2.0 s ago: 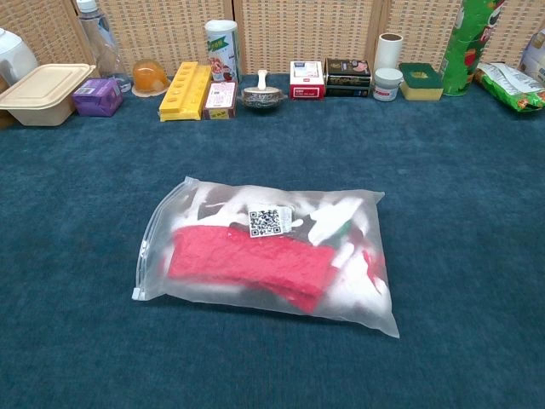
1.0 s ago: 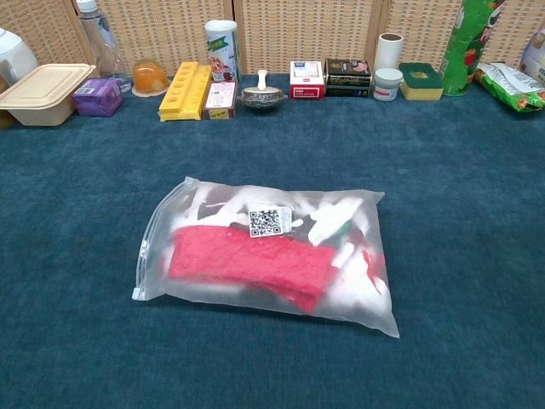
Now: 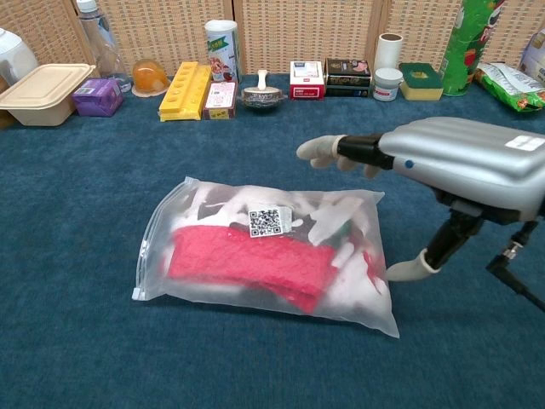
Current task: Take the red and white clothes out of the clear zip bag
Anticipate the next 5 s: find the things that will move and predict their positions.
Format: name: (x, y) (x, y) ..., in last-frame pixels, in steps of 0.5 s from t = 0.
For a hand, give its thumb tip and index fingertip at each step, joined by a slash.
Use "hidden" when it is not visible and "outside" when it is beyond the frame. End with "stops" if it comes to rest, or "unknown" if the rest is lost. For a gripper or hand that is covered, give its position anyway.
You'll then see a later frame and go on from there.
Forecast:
clear zip bag: (269, 253) (269, 253) (265, 232) (268, 231) (268, 231) (270, 232) (255, 222) (238, 225) (207, 202) (215, 204) (215, 208)
red and white clothes: (271, 251) (271, 251) (269, 230) (272, 228) (272, 228) (275, 230) (259, 222) (241, 226) (209, 202) (217, 204) (218, 208)
left robot hand: outside outside outside outside outside outside outside outside (0, 149)/(31, 94) (43, 163)/(80, 115) (71, 175)/(114, 121)
right robot hand: (386, 275)/(297, 153) (333, 288)/(251, 180) (329, 241)/(254, 147) (330, 244)/(244, 158) (290, 236)/(213, 163) (302, 239)/(241, 179) (273, 231)/(234, 176) (266, 237)/(236, 175) (240, 217)/(224, 154) (248, 218)/(234, 157) (248, 222)/(234, 160)

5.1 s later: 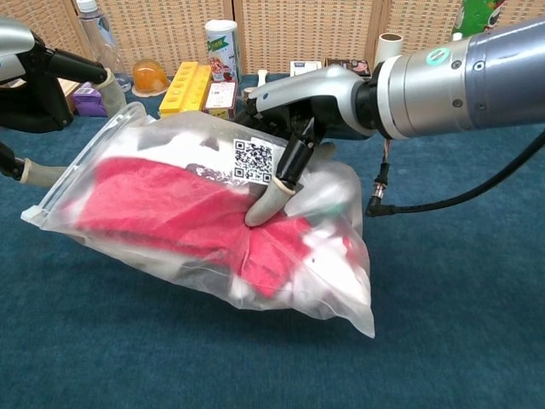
clear zip bag: (215, 209) (213, 208) (207, 198) (202, 184) (204, 184) (216, 200) (244, 219) (260, 221) (267, 214) (272, 209) (274, 208)
red and white clothes: (217, 209) (215, 208) (209, 198) (205, 184) (207, 184) (218, 199) (244, 219) (259, 220) (268, 214) (272, 208) (274, 206)
left robot hand: (76, 177)/(119, 122) (96, 176)/(131, 120) (100, 169)/(138, 117) (93, 155)/(145, 111) (96, 141)/(135, 109) (117, 148)/(124, 125) (147, 177)/(141, 156) (184, 192)/(180, 171) (196, 188)/(190, 169) (201, 176)/(195, 158) (209, 168)/(203, 151)
right robot hand: (248, 222)/(233, 160) (245, 223)/(232, 160) (239, 212)/(232, 148) (236, 196)/(236, 134) (238, 195)/(245, 136) (245, 207)/(254, 152) (262, 221)/(267, 169) (276, 204)/(266, 137) (339, 175)/(299, 100) (412, 206)/(357, 155) (453, 255)/(397, 219)

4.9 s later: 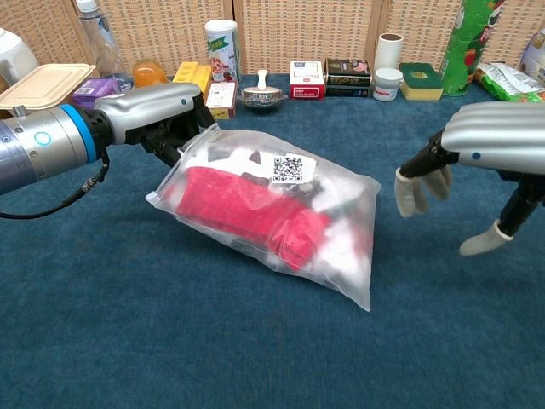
clear zip bag: (273, 209) (278, 204) (281, 203) (283, 204) (280, 205) (276, 207) (268, 207) (258, 212) (263, 210) (283, 207) (322, 199)
red and white clothes: (273, 207) (278, 203) (281, 202) (283, 203) (280, 204) (276, 206) (269, 206) (258, 210) (253, 205) (237, 191) (198, 177)
left robot hand: (207, 170)/(201, 153) (219, 159)/(213, 142) (223, 157)/(218, 140) (224, 158)/(219, 141) (220, 159)/(214, 142) (215, 162)/(209, 145) (214, 164)/(208, 147) (202, 161)/(195, 142) (193, 160)/(184, 139) (166, 152)/(156, 130) (123, 140)/(110, 118)
right robot hand: (462, 251)/(405, 214) (421, 268)/(362, 241) (394, 265)/(337, 245) (377, 284)/(324, 270) (379, 284)/(326, 272) (364, 283)/(318, 272) (344, 280)/(322, 273) (343, 284)/(324, 275) (358, 277)/(343, 271) (387, 264)/(375, 260) (426, 243)/(417, 239)

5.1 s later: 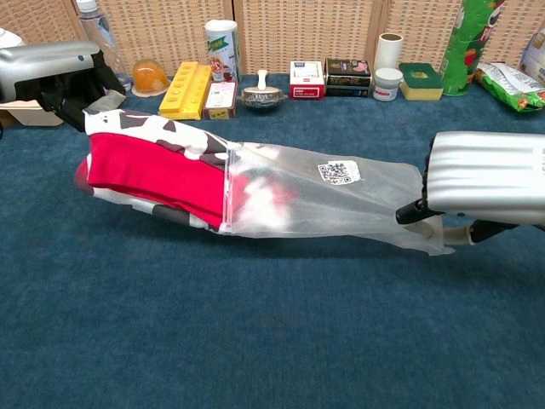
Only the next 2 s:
clear zip bag: (334, 196) (361, 186) (339, 173) stops
red and white clothes: (184, 174) (158, 170) (147, 186) (149, 196) (149, 196)
left robot hand: (111, 136)/(97, 115) (85, 128)/(72, 105) (40, 152)/(107, 90) (14, 137)/(55, 39) outside
right robot hand: (436, 237)/(427, 233) (469, 211)/(462, 207) (498, 223)/(413, 175) (515, 234)/(431, 146) (543, 175)/(500, 73)

